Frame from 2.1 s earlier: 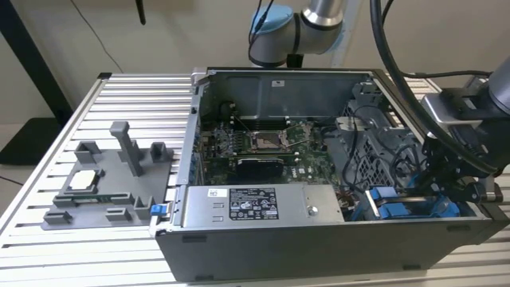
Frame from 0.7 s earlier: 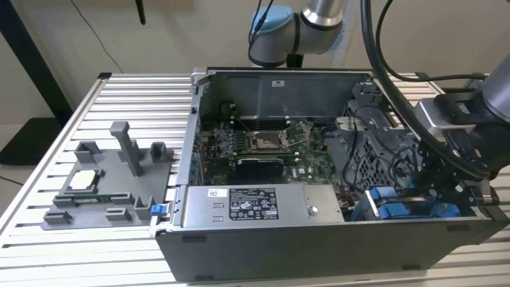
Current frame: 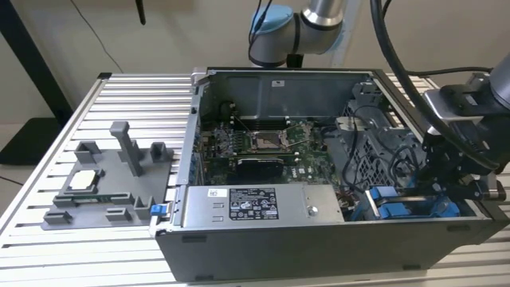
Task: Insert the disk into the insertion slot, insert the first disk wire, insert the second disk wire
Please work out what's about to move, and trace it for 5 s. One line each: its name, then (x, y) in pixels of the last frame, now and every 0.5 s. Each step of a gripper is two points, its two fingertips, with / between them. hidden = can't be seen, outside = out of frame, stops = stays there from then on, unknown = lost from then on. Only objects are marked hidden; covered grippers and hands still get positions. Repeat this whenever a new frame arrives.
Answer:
black disk cable with connector: (406, 166) (407, 165) (408, 164) (408, 164) (409, 164) (411, 164) (413, 164) stops
gripper: (418, 155)/(442, 206) (421, 151)/(445, 203) (423, 148)/(448, 200) (424, 145)/(450, 198) (426, 144)/(452, 197) (431, 143)/(458, 195) (437, 143)/(464, 194) (441, 143)/(468, 194) stops

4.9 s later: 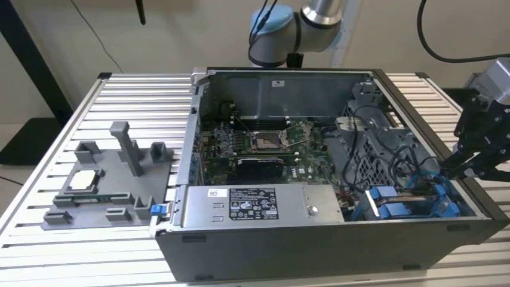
black disk cable with connector: (416, 164) (415, 164) (415, 164) (414, 163) (414, 162) (413, 161) (411, 159) (408, 158) (404, 158) stops
gripper: (444, 143)/(471, 193) (442, 143)/(469, 193) (441, 140)/(465, 191) (444, 167)/(444, 167) (443, 166)/(443, 166) (444, 161)/(444, 161) (441, 157)/(441, 157) (433, 155)/(433, 155) (423, 154)/(423, 154) (413, 154)/(413, 154) (410, 154)/(410, 154)

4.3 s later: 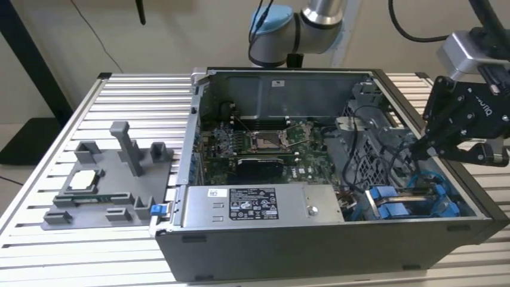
gripper: (417, 154)/(417, 154) (411, 154)/(411, 154) (410, 154)/(410, 154) (410, 155)/(410, 155) (409, 159)/(409, 159) (408, 162)/(408, 162) (408, 166)/(408, 166) (409, 170)/(409, 170) (413, 176)/(413, 176) (412, 179)/(412, 179) (415, 180)/(415, 180)

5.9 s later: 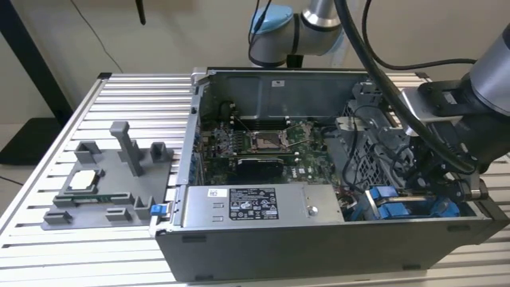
gripper: (412, 180)/(412, 180) (413, 181)/(413, 181) (413, 181)/(413, 181) (412, 182)/(412, 182) (412, 182)/(412, 182) (411, 182)/(411, 182) (412, 182)/(412, 182) (412, 183)/(412, 183) (411, 183)/(411, 183) (410, 185)/(410, 185) (406, 153)/(429, 206)

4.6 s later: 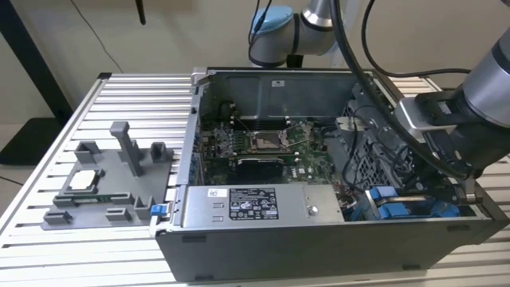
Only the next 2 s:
gripper: (410, 185)/(410, 185) (407, 151)/(430, 204) (414, 141)/(439, 195) (420, 129)/(448, 184) (424, 123)/(453, 179)

